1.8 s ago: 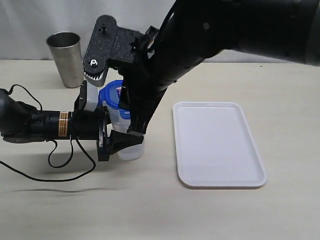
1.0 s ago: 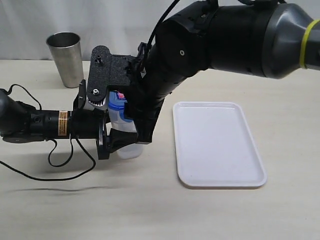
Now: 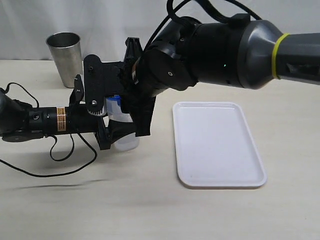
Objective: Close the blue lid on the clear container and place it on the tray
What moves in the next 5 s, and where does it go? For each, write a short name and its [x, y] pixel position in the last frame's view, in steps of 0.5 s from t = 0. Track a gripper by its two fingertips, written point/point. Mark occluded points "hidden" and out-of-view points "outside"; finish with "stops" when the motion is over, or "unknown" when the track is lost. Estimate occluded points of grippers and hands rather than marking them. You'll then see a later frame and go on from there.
clear plastic container: [122, 117] [122, 117] [125, 125] [128, 134] [135, 146] [137, 149] [133, 152] [136, 144] [139, 130] [140, 123] [139, 123]
blue snap lid: [118, 86] [118, 86] [123, 101] [128, 118] [140, 140] [142, 144] [137, 149] [150, 135] [154, 112] [152, 100] [152, 100]
robot's left gripper: [134, 109]/[142, 129] [134, 109]/[142, 128] [138, 110]/[142, 135] [141, 121]/[140, 151] [160, 143]/[150, 177] [160, 144]/[150, 177] [160, 145]/[149, 179] [158, 139]/[152, 170] [152, 124]/[152, 153] [148, 116]/[153, 141] [147, 117]/[152, 141]
robot's right gripper: [127, 114]/[125, 94] [128, 114]/[127, 94] [133, 129]/[137, 100] [134, 103]/[147, 72] [145, 117]/[155, 96] [141, 132]/[149, 115] [136, 143]/[142, 133] [148, 125]/[155, 115] [152, 91]/[165, 84] [147, 70]/[167, 70] [125, 87]/[145, 80]

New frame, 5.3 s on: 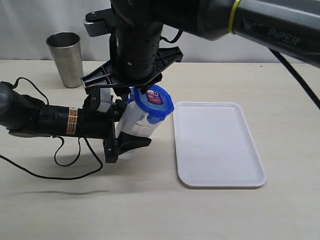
blue snap lid: [153, 100] [150, 98] [148, 97] [146, 97] [145, 97] [145, 96] [145, 94] stops
robot's right gripper: [122, 95]/[142, 88] [122, 100]/[137, 93] [120, 103]/[133, 94] [120, 101]/[133, 90] [102, 93]/[127, 74] [170, 14]/[174, 12] outside outside outside outside outside

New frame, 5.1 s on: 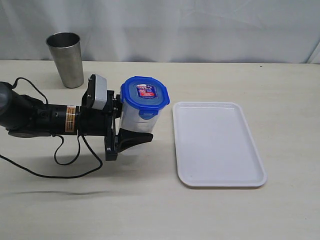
clear plastic container: [138, 122] [138, 122] [138, 121] [138, 120] [138, 119] [145, 116] [164, 107] [181, 98] [189, 90] [193, 95] [225, 112]
blue snap lid: [145, 93] [145, 93] [145, 93] [145, 92] [145, 91] [156, 94] [185, 103] [210, 110] [218, 112] [223, 114] [259, 112]
robot's left gripper: [150, 111]/[154, 137] [150, 112]/[154, 137] [150, 112]/[154, 137] [149, 108]/[154, 134] [149, 108]/[154, 134] [161, 114]/[166, 140] [176, 103]/[180, 129] [192, 82]/[179, 107] [200, 80]/[181, 102] [201, 81]/[182, 102] [232, 100]/[228, 131]

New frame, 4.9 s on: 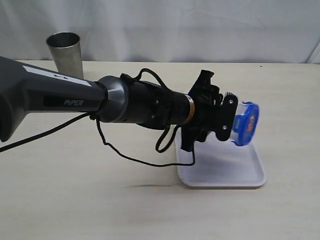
clear plastic container: [213, 118] [243, 106] [241, 114] [236, 123] [234, 126] [232, 127] [230, 126] [226, 124] stops
blue snap lid: [246, 124] [262, 83] [249, 83] [244, 94] [242, 98] [240, 99] [239, 99] [233, 97] stops
robot's left gripper: [219, 99]/[210, 128] [261, 82]/[280, 109] [241, 110]/[259, 131] [240, 116]/[257, 137] [239, 116]/[257, 137] [231, 110]/[253, 142] [224, 114]/[241, 148] [203, 119]/[214, 149] [176, 102]/[184, 120] [172, 81]/[172, 81] [94, 46]/[94, 46]

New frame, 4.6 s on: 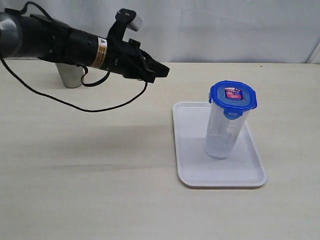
robot's left gripper: [169, 70]/[169, 70] [72, 44]/[72, 44] [36, 79]/[36, 79] [29, 122]/[29, 122] outside outside outside outside outside outside outside

